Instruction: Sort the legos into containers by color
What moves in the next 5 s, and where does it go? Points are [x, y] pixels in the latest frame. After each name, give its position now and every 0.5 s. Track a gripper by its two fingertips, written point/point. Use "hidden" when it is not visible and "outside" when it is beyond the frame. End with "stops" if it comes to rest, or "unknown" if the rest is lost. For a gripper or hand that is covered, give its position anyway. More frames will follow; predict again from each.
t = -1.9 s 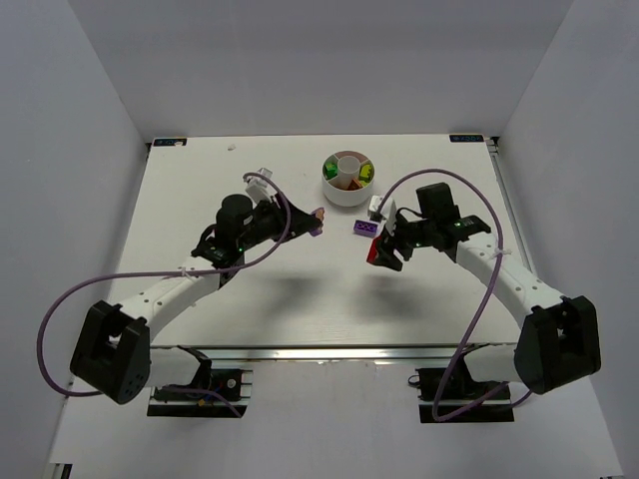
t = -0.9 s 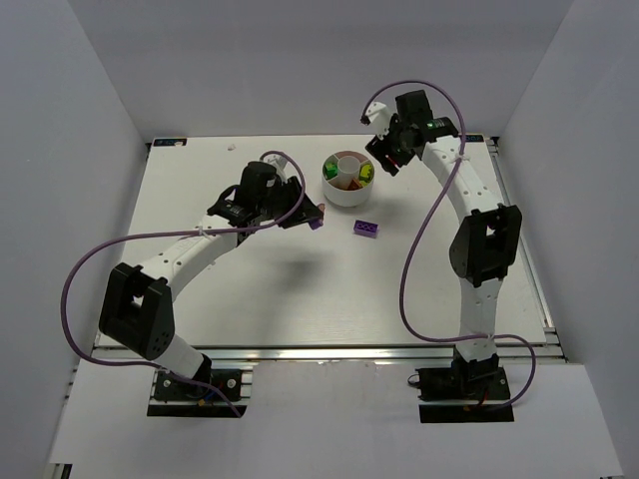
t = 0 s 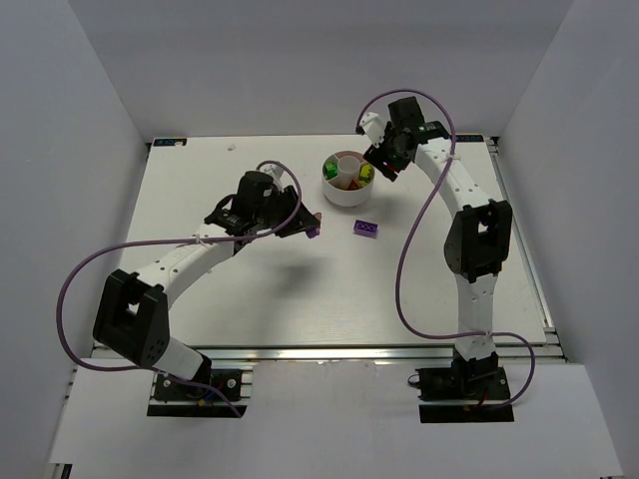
red lego piece: [385, 165] [385, 166] [381, 161] [378, 158] [375, 160] [375, 158] [373, 148] [368, 140] [358, 144] [356, 148] [356, 153]
purple lego piece with orange pattern: [313, 226] [313, 226] [313, 227] [313, 227] [313, 227] [311, 230] [308, 230] [306, 230] [305, 231] stops
robot's left gripper: [309, 226]/[318, 222] [309, 228]/[318, 224] [309, 228]/[318, 224] [308, 227]/[317, 223] [308, 227]/[317, 224] [307, 230]/[316, 226] [303, 231]/[311, 227] [301, 232]/[310, 228] [300, 233]/[309, 229] stops
robot's right gripper: [386, 175]/[400, 157] [385, 177]/[398, 159] [381, 175]/[394, 157] [376, 166]/[390, 148] [371, 170]/[384, 153] [370, 168]/[383, 151] [381, 147]/[398, 133] [361, 140]/[378, 141] [349, 140]/[363, 149] [350, 147]/[363, 156] [347, 147]/[361, 157]

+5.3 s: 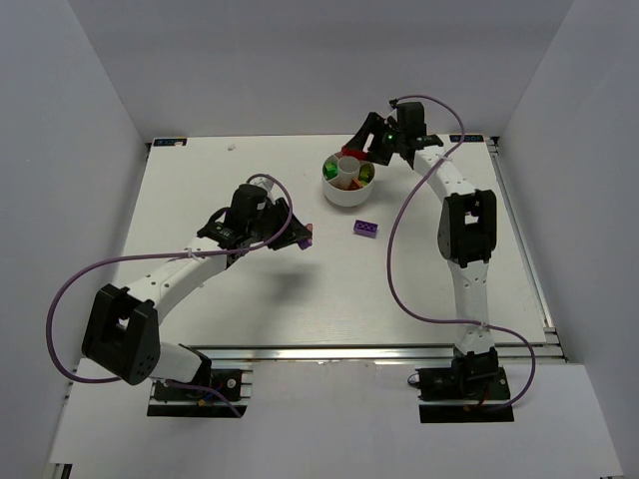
purple lego piece with orange pattern: [306, 237] [306, 231] [328, 185] [339, 147] [348, 141] [351, 146] [353, 154] [351, 154] [350, 160] [349, 166] hidden
robot's left gripper: [301, 238]/[310, 234] [301, 234]/[310, 230] [324, 185]/[333, 183] [334, 146]/[343, 148] [344, 142]/[352, 145] [347, 144]/[355, 148] [348, 154]/[357, 158] [345, 154]/[355, 157] [341, 154]/[355, 159] [321, 137]/[321, 137] [245, 221]/[263, 217]
robot's right gripper: [346, 147]/[363, 157] [345, 147]/[363, 158] [384, 135]/[391, 137] [396, 194]/[397, 193] [404, 198]/[406, 195] [405, 198]/[409, 195] [407, 198]/[410, 195] [406, 200]/[411, 195] [406, 202]/[412, 195] [381, 226]/[388, 205] [347, 227]/[357, 204]

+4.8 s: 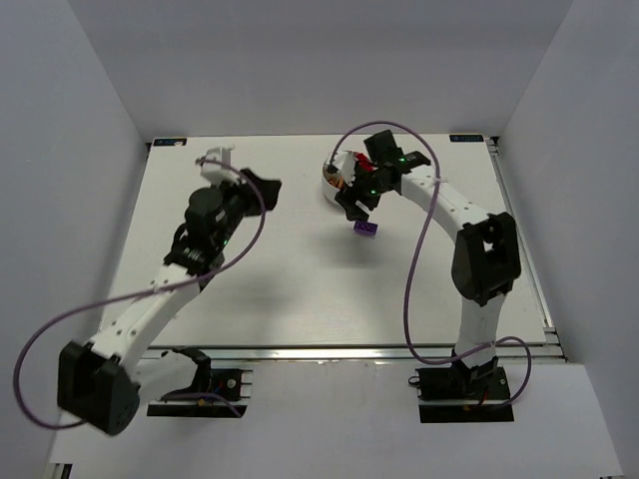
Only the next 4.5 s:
purple rectangular lego brick: [365, 229] [365, 229] [365, 229] [356, 223] [346, 178] [346, 144] [346, 151] [347, 157] [348, 162] [348, 164]
robot's left gripper: [260, 182]/[279, 179] [221, 248]/[238, 241] [220, 258]/[238, 248] [216, 256]/[234, 247] [217, 254]/[235, 245] [217, 252]/[235, 243] [223, 248]/[242, 239] [225, 245]/[243, 236] [232, 232]/[258, 222] [246, 216]/[272, 208]
robot's right gripper: [348, 219]/[357, 197] [359, 237]/[368, 214] [361, 241]/[367, 222] [360, 237]/[362, 228] [341, 164]/[346, 155] [340, 149]/[347, 145] [344, 152]/[350, 147] [340, 162]/[357, 150] [372, 147]/[395, 131] [407, 192]/[437, 181]

